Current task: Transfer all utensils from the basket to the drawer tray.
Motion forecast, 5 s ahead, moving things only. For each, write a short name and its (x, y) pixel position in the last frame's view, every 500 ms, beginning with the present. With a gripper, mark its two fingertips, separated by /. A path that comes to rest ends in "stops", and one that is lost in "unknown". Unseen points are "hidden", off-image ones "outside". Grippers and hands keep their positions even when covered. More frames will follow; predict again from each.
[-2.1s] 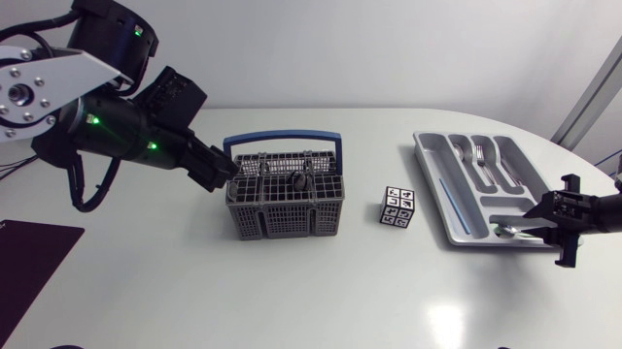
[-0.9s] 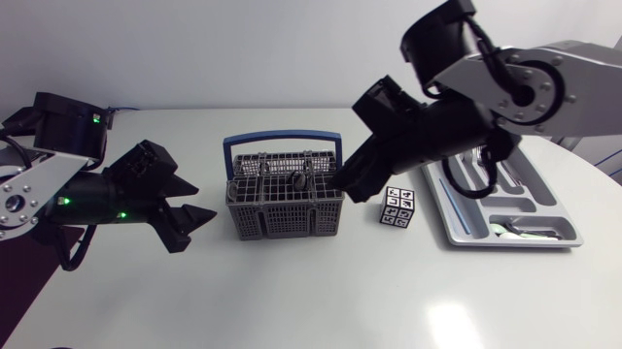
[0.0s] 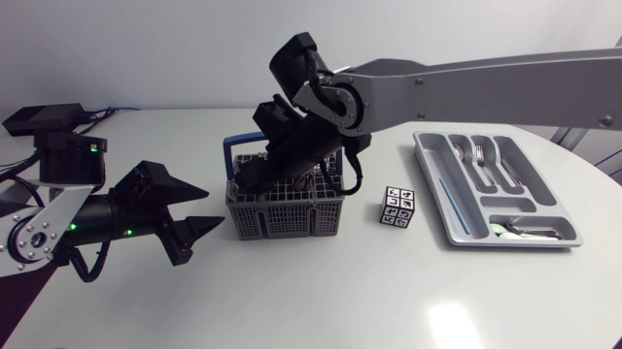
small metal spoon: (236, 204) (236, 204) (236, 203) (236, 196) (234, 184) (286, 124) (430, 161) (520, 204) (530, 220) (532, 230) (532, 230)
robot's left gripper: (209, 192)/(225, 219) (209, 190)/(224, 216) (211, 196)/(226, 221) (212, 200)/(226, 225) (211, 198)/(225, 224) (215, 196)/(230, 223) (245, 167)/(264, 196) (266, 169)/(286, 196) (268, 166)/(289, 192) (275, 154)/(298, 180) (279, 166)/(299, 190)
robot's right gripper: (241, 193)/(264, 183) (225, 191)/(245, 184) (228, 193)/(233, 192) (217, 181)/(218, 181) (222, 165)/(223, 165) (286, 101)/(286, 101) (434, 146)/(434, 146) (527, 193)/(527, 193) (541, 216)/(541, 216) (522, 218)/(554, 214) (495, 219)/(533, 212)

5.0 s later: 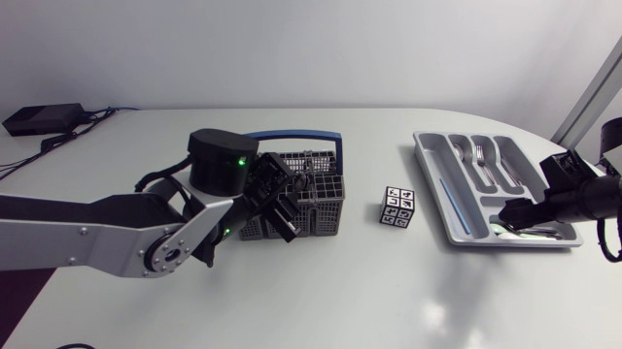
blue-handled spoon: (297, 194) (297, 194) hidden hidden hidden (292, 179) (288, 163) (299, 162) (314, 186) (324, 187) (328, 187)
robot's left gripper: (279, 166)/(299, 190) (282, 169)/(299, 189) (287, 164)/(299, 178) (291, 167)/(297, 173) (295, 165)/(295, 165) (290, 149)/(290, 149) (286, 125)/(286, 125) (289, 144)/(289, 144) (307, 145)/(307, 145) (315, 141)/(315, 141) (317, 142)/(317, 142)
robot's right gripper: (495, 219)/(533, 212) (479, 215)/(516, 208) (476, 213)/(513, 206) (473, 212)/(509, 204) (470, 216)/(505, 207) (467, 214)/(503, 205) (465, 210)/(502, 199) (435, 199)/(473, 174) (364, 206)/(392, 178) (320, 189)/(339, 172) (312, 187)/(323, 178)

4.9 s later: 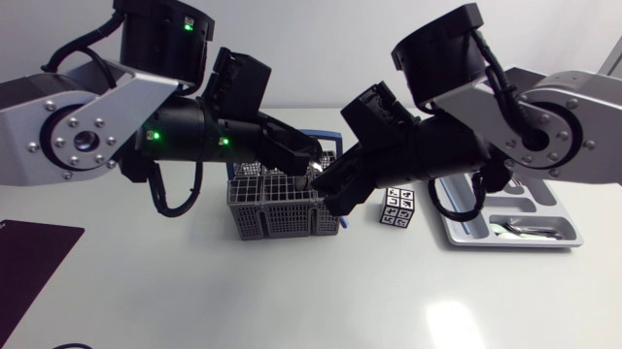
blue-handled spoon: (328, 187) (328, 188) (356, 192) (437, 204) (501, 215) (516, 224) (528, 232) stops
robot's left gripper: (317, 142)/(317, 142) (317, 143)/(318, 144) (295, 87)/(312, 93) (267, 83)/(286, 91) (272, 118)/(290, 129) (271, 130)/(288, 142) (269, 141)/(285, 154) (270, 163)/(285, 178) (271, 179)/(284, 196) (269, 176)/(282, 193) (269, 181)/(282, 198)
robot's right gripper: (311, 188)/(324, 176) (318, 181)/(319, 180) (333, 200)/(333, 199) (428, 205)/(428, 204) (505, 212)/(505, 212) (522, 227)/(522, 227) (532, 236)/(533, 218) (468, 214)/(476, 188) (366, 183)/(383, 167) (316, 178)/(332, 172) (309, 177)/(319, 175)

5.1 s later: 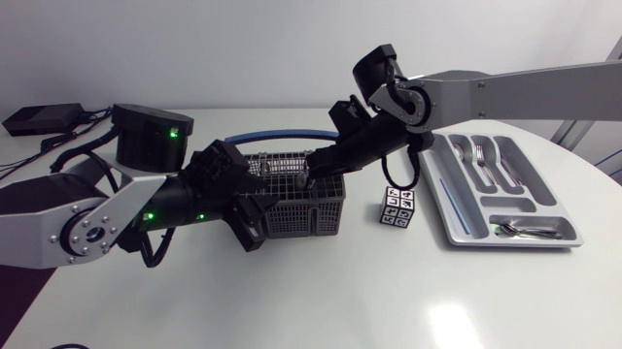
small metal spoon: (295, 195) (295, 195) (296, 189) (305, 167) (393, 156) (504, 187) (525, 214) (527, 226) stops
robot's left gripper: (269, 183)/(281, 200) (267, 184)/(280, 201) (267, 185)/(280, 202) (267, 186)/(279, 203) (267, 187)/(280, 204) (268, 194)/(280, 211) (263, 193)/(276, 211) (257, 196)/(269, 213) (248, 194)/(259, 211) (242, 194)/(254, 210) (242, 197)/(253, 213)
robot's right gripper: (309, 178)/(318, 176) (305, 181)/(309, 181) (302, 174)/(303, 174) (313, 145)/(313, 145) (399, 122)/(399, 122) (503, 186)/(503, 186) (546, 204)/(546, 204) (519, 224)/(540, 217) (445, 194)/(479, 178) (351, 167)/(383, 158) (317, 164)/(353, 170)

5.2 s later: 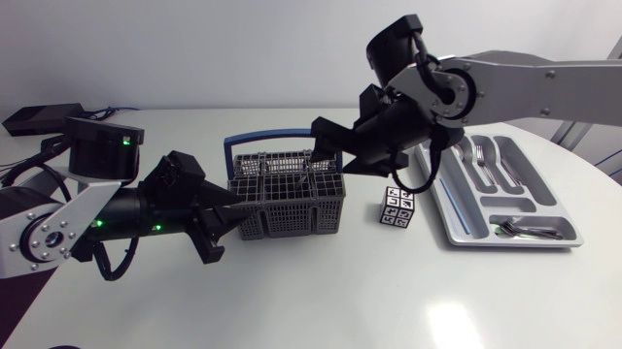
small metal spoon: (302, 194) (302, 194) (302, 194) (302, 194) (302, 194) (302, 189) (306, 168) (349, 146) (447, 178) (545, 209) (539, 234)
robot's right gripper: (310, 161)/(345, 173) (288, 170)/(315, 184) (291, 176)/(307, 185) (296, 177)/(304, 182) (300, 179)/(301, 179) (302, 174)/(302, 174) (299, 149)/(299, 149) (349, 124)/(349, 124) (466, 180)/(466, 180) (534, 203)/(534, 203) (518, 223)/(546, 222)

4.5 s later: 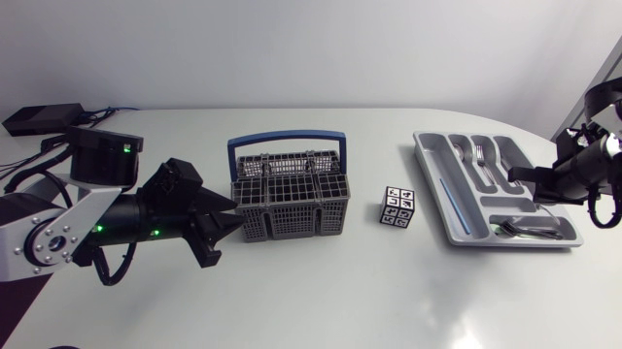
gray cutlery basket with blue handle: (290, 190) (290, 190) (290, 190) (290, 190) (284, 189) (280, 189) (291, 190) (303, 192) stops
small metal spoon: (545, 209) (539, 234) stops
robot's left gripper: (238, 204)/(249, 220) (235, 207)/(246, 222) (225, 206)/(236, 221) (215, 200)/(227, 212) (222, 194)/(233, 204) (218, 189)/(230, 199) (230, 192)/(241, 203) (243, 192)/(253, 204) (241, 191)/(252, 203) (238, 191)/(249, 202) (210, 177)/(223, 189)
robot's right gripper: (534, 203)/(534, 203) (518, 223)/(546, 222) (450, 202)/(491, 201) (365, 181)/(399, 183) (340, 193)/(375, 192) (337, 200)/(373, 198) (348, 199)/(384, 197) (360, 200)/(397, 200) (361, 204)/(398, 203) (360, 205)/(397, 203) (389, 193)/(428, 193)

